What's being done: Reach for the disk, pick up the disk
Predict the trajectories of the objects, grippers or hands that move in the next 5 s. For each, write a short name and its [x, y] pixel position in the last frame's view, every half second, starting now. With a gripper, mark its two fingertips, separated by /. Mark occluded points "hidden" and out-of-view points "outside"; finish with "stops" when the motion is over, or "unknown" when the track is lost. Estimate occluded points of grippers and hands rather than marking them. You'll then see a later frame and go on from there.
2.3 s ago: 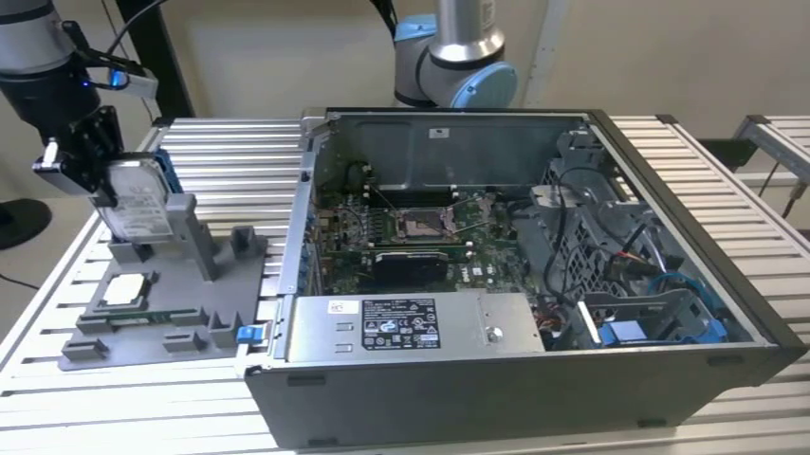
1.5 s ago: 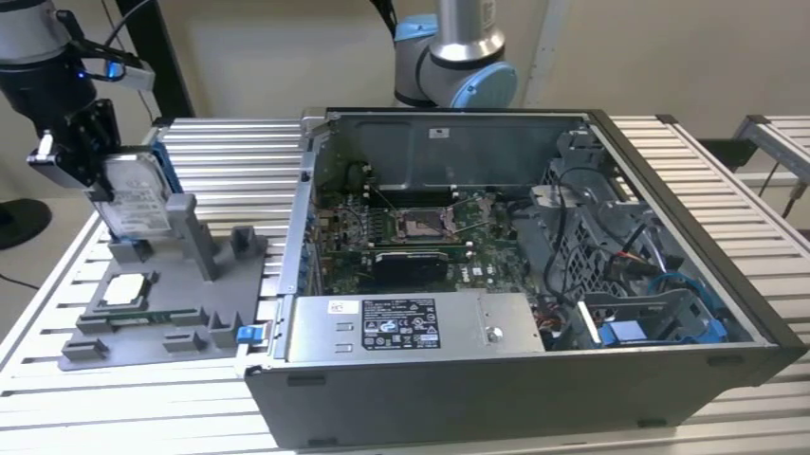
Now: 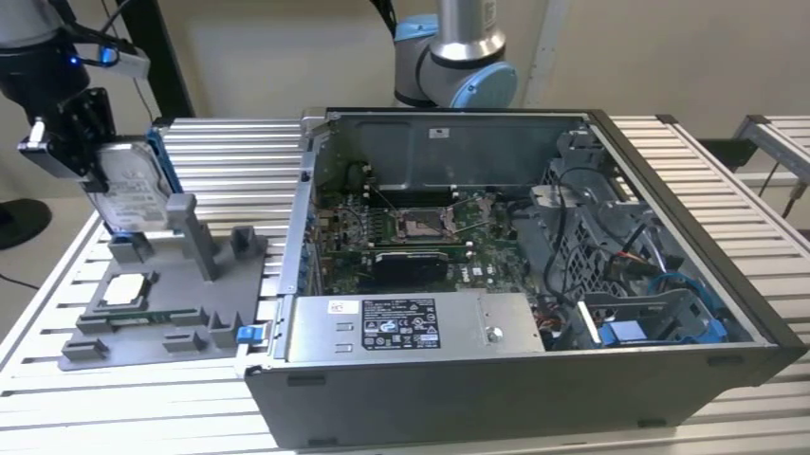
hard disk in blue caddy: [132, 186] [131, 184] [130, 183] [130, 182] [129, 180] [128, 179] [127, 178] [127, 176] [125, 173] [122, 168] [119, 161]
black robot gripper: [96, 192]/[103, 182] [96, 190]/[102, 180] [95, 190]/[101, 179] [94, 188]/[100, 178] [93, 187]/[100, 177] [92, 186]/[99, 176] [92, 184]/[98, 174] [90, 183]/[97, 173] [88, 179]/[95, 169] [85, 173]/[91, 163] [80, 166]/[87, 156]

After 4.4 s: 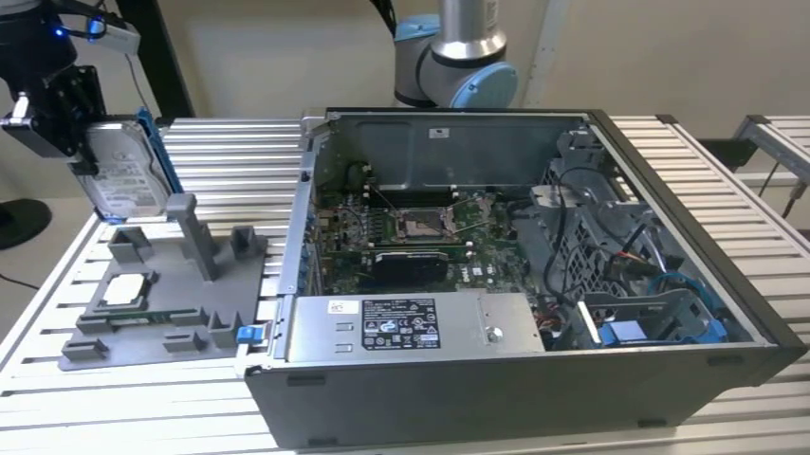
hard disk in blue caddy: [123, 169] [120, 162] [117, 156] [115, 152] [113, 148] [111, 144] [107, 138] [104, 132] [101, 128] [99, 121] [95, 115]
black robot gripper: [86, 174]/[92, 164] [81, 167]/[88, 157] [77, 161]/[84, 151] [74, 156]/[81, 147] [71, 152]/[78, 143] [69, 147]/[76, 139] [65, 142]/[73, 133] [62, 136]/[70, 127] [59, 131]/[67, 123] [55, 125]/[62, 116] [50, 118]/[58, 109]

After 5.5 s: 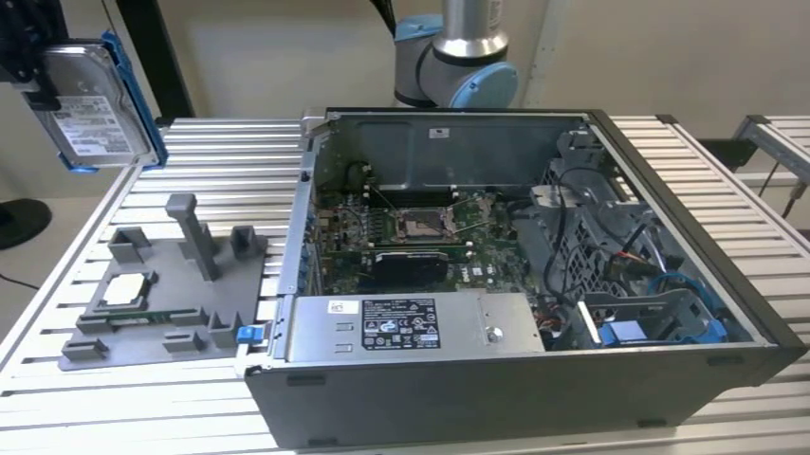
hard disk in blue caddy: [90, 107] [87, 102] [84, 96] [81, 90] [77, 83] [75, 79] [73, 75] [72, 71] [69, 67] [67, 63] [66, 61]
black robot gripper: [46, 110]/[53, 101] [42, 104]/[50, 96] [38, 98]/[46, 90] [34, 92]/[43, 85] [30, 86]/[39, 78] [28, 81]/[37, 73] [25, 77]/[34, 70] [23, 73]/[31, 65] [20, 68]/[29, 60] [18, 63]/[27, 56] [16, 61]/[25, 53]

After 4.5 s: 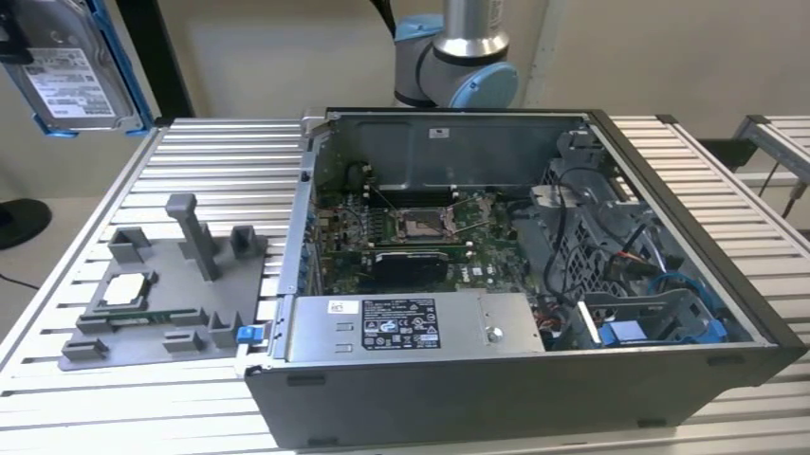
hard disk in blue caddy: [67, 63] [66, 61] [64, 59] [65, 57] [73, 57] [80, 57] [88, 57] [96, 57] [111, 57] [125, 57] [139, 57]
black robot gripper: [18, 63]/[27, 56] [16, 61]/[25, 53] [15, 59]/[24, 51] [16, 57]/[24, 49] [24, 57]/[33, 49] [32, 57]/[41, 49] [40, 57]/[49, 49] [48, 57]/[57, 49] [63, 57]/[71, 49] [78, 57]/[86, 49] [92, 57]/[100, 49]

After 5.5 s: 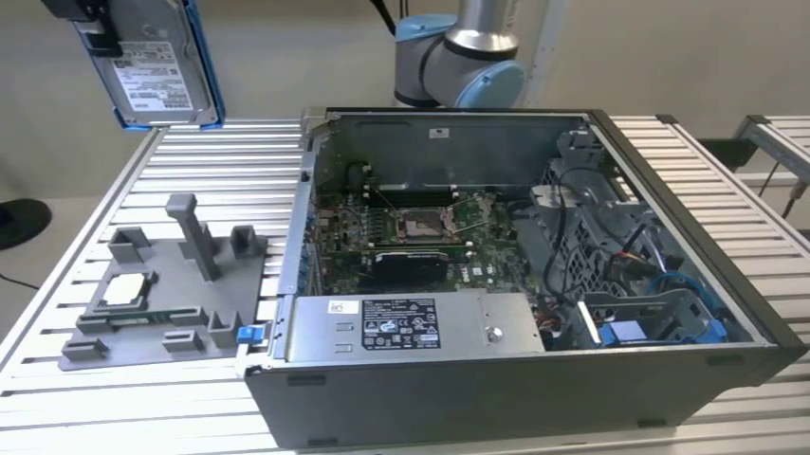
hard disk in blue caddy: [152, 57] [167, 57] [182, 57] [197, 57] [211, 57] [221, 57] [237, 57] [252, 57] [266, 57] [281, 57] [295, 57]
black robot gripper: [106, 57]/[114, 49] [123, 57]/[130, 49] [139, 57]/[146, 49] [155, 57]/[161, 49] [170, 57]/[176, 49] [182, 57]/[189, 49] [199, 57]/[204, 49] [215, 57]/[220, 49] [229, 57]/[234, 49] [244, 57]/[248, 49] [259, 57]/[263, 49]

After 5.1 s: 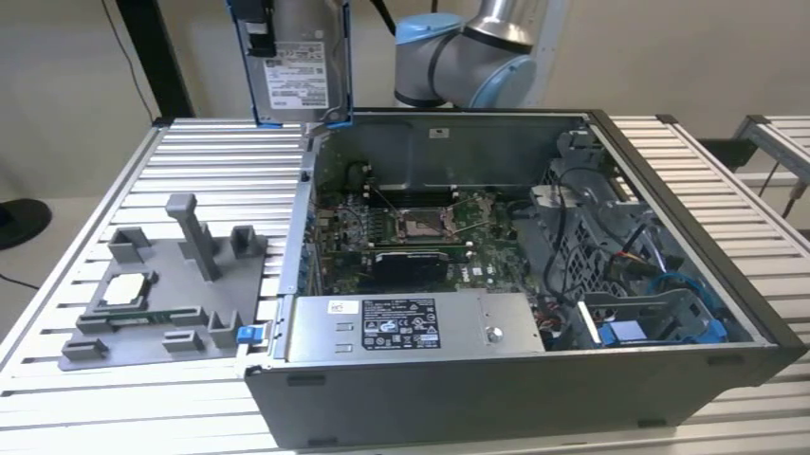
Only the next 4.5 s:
hard disk in blue caddy: [297, 57] [311, 57] [325, 57] [340, 57] [357, 57] [369, 57] [382, 57] [395, 57] [409, 57] [422, 57]
black robot gripper: [262, 57]/[266, 49] [277, 57]/[280, 49] [292, 57]/[294, 49] [308, 57]/[310, 49] [325, 57]/[328, 49] [337, 57]/[339, 49] [350, 57]/[351, 49] [364, 57]/[365, 49] [378, 57]/[380, 49] [392, 57]/[392, 49]

